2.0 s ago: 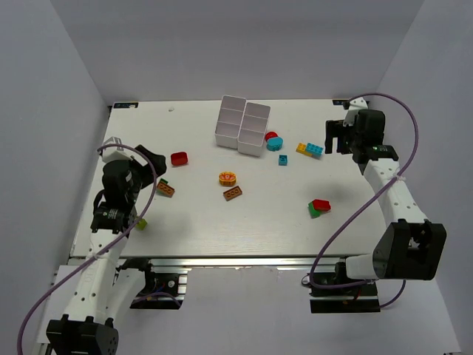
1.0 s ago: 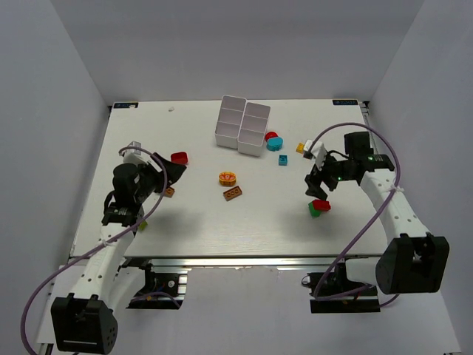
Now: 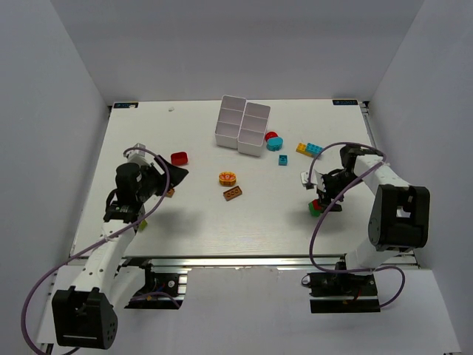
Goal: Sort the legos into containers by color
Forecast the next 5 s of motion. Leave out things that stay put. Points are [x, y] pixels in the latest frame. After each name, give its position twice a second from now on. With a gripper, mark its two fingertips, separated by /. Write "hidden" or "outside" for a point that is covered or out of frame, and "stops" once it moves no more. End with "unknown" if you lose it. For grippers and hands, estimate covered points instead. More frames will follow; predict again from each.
red rectangular brick: [321, 206] [320, 203] [307, 194] [261, 167] [247, 159] [249, 162] [249, 163] [247, 161] [247, 160] [251, 152] [247, 114]
green brick: [314, 210] [313, 207] [299, 197] [252, 166] [238, 158] [240, 161] [240, 162] [238, 160] [238, 159] [225, 148] [213, 144]
robot's left gripper: [174, 178]/[187, 170] [175, 173]/[187, 165] [193, 175]/[202, 167] [230, 165]/[232, 159] [240, 166]/[237, 156] [238, 161]/[235, 153] [239, 161]/[236, 154] [240, 160]/[238, 154] [243, 161]/[240, 154] [242, 161]/[241, 155] [219, 144]/[220, 140]
robot's right gripper: [321, 212]/[317, 194] [319, 207]/[317, 197] [303, 197]/[302, 189] [255, 163]/[257, 156] [244, 160]/[246, 151] [247, 164]/[249, 156] [246, 164]/[248, 156] [244, 162]/[246, 154] [243, 161]/[245, 153] [243, 161]/[246, 153] [252, 148]/[255, 141]

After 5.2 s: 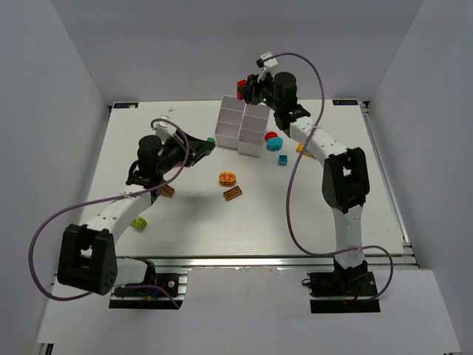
green brick: [210, 146] [208, 150] [205, 154] [206, 153] [207, 149] [236, 124] hidden hidden hidden hidden hidden
robot's left gripper: [211, 149]/[214, 144] [206, 158]/[209, 153] [205, 158]/[209, 153] [205, 156]/[209, 151] [207, 153]/[211, 148] [240, 119]/[246, 116] [254, 113]/[260, 111] [258, 111]/[266, 111] [258, 109]/[265, 109] [255, 100]/[265, 101] [255, 102]/[264, 102]
robot's right gripper: [239, 88]/[245, 85] [231, 93]/[237, 90] [233, 94]/[239, 90] [231, 99]/[241, 93] [231, 107]/[242, 98] [298, 83]/[298, 83] [303, 127]/[303, 127] [301, 134]/[301, 134] [300, 137]/[300, 137] stops

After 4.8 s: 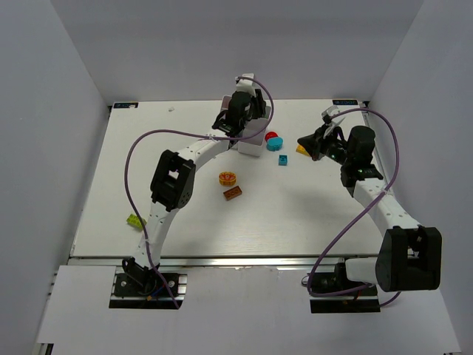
red curved brick: hidden hidden hidden [179, 158] [179, 158] [179, 158] [179, 158] [184, 152] [219, 115] [232, 100] [234, 99]
robot's left gripper: [255, 102]/[265, 102] [256, 95]/[256, 95] [182, 119]/[199, 111] [164, 161]/[173, 153] [165, 157]/[174, 136] [172, 168]/[178, 150] [176, 166]/[179, 152] [181, 155]/[184, 147] [223, 109]/[227, 101] [231, 100]/[233, 93] [231, 98]/[233, 91]
robot's right gripper: [299, 139]/[299, 139] [293, 146]/[304, 137] [279, 142]/[293, 137] [257, 147]/[266, 138] [258, 154]/[267, 144] [264, 149]/[274, 140] [267, 149]/[277, 140] [270, 149]/[280, 140] [275, 152]/[285, 143] [279, 151]/[289, 142] [280, 151]/[291, 142]

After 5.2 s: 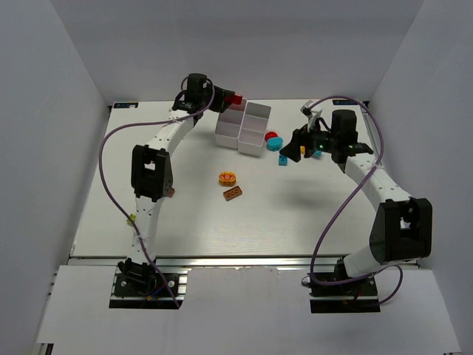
red round brick: [271, 137] [271, 137] [271, 137] [271, 137] [271, 137] [271, 137] [271, 137] [274, 140] [281, 145] [275, 130] [253, 111]
teal oval brick: [275, 143] [275, 143] [275, 143] [275, 143] [275, 143] [275, 143] [275, 144] [277, 148] [281, 155] stops
robot's left gripper: [232, 101]/[234, 93] [232, 104]/[234, 96] [232, 106]/[234, 94] [228, 96]/[228, 96] [155, 126]/[169, 113] [151, 154]/[165, 140] [150, 156]/[164, 142] [150, 156]/[164, 142] [150, 155]/[164, 141] [151, 152]/[165, 139] [152, 151]/[165, 137]
robot's right gripper: [280, 151]/[291, 142] [280, 152]/[291, 143] [281, 151]/[292, 142] [284, 141]/[294, 133] [279, 119]/[292, 117] [273, 131]/[284, 128] [267, 137]/[279, 134] [271, 138]/[277, 136] [276, 143]/[282, 142] [280, 140]/[286, 139] [268, 121]/[274, 118]

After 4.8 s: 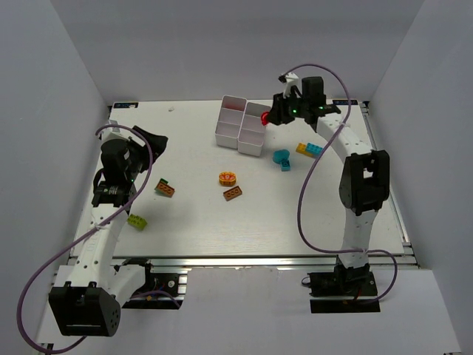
red round brick: [267, 118] [232, 99] [233, 100] [230, 103] [230, 106] stops
brown flat brick: [166, 189] [166, 189] [166, 189] [166, 189] [166, 189] [166, 189] [166, 189] [166, 189] [166, 189] [167, 188] [185, 177]
robot's left gripper: [152, 151]/[165, 137] [152, 154]/[165, 140] [154, 157]/[167, 143] [154, 159]/[167, 145] [157, 159]/[158, 158] [153, 200]/[165, 180] [155, 191]/[166, 173] [160, 195]/[171, 181] [162, 196]/[172, 185] [163, 196]/[172, 189] [166, 194]/[172, 189]
robot's right gripper: [265, 119]/[271, 116] [231, 99]/[238, 95] [233, 99]/[239, 95] [229, 103]/[240, 96] [227, 115]/[232, 109] [223, 156]/[229, 135] [228, 172]/[236, 155] [227, 170]/[236, 153] [228, 168]/[237, 151] [230, 167]/[239, 150] [230, 165]/[240, 149]

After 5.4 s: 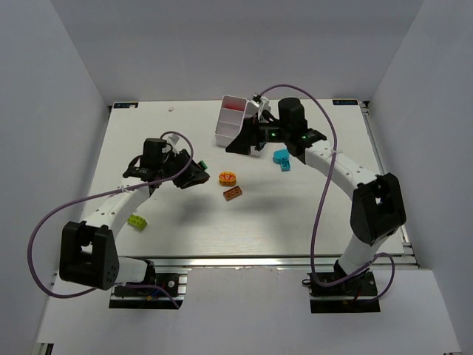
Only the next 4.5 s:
brown flat brick: [199, 169] [205, 164] stops
small green square brick: [202, 166] [209, 160] [211, 158] hidden hidden hidden hidden hidden [207, 179] hidden
robot's left gripper: [202, 180]/[208, 175] [213, 172]/[217, 169] [214, 173]/[218, 170] [214, 172]/[218, 169] [214, 172]/[218, 169] [214, 173]/[218, 170] [214, 174]/[218, 171] [214, 174]/[218, 171] [213, 174]/[218, 171] [203, 178]/[209, 175]
robot's right gripper: [225, 149]/[235, 143] [214, 151]/[224, 146] [211, 159]/[221, 153] [207, 161]/[214, 155] [208, 159]/[212, 156] [207, 159]/[213, 155] [207, 160]/[212, 157] [208, 159]/[213, 156] [216, 156]/[217, 155] [218, 163]/[224, 156]

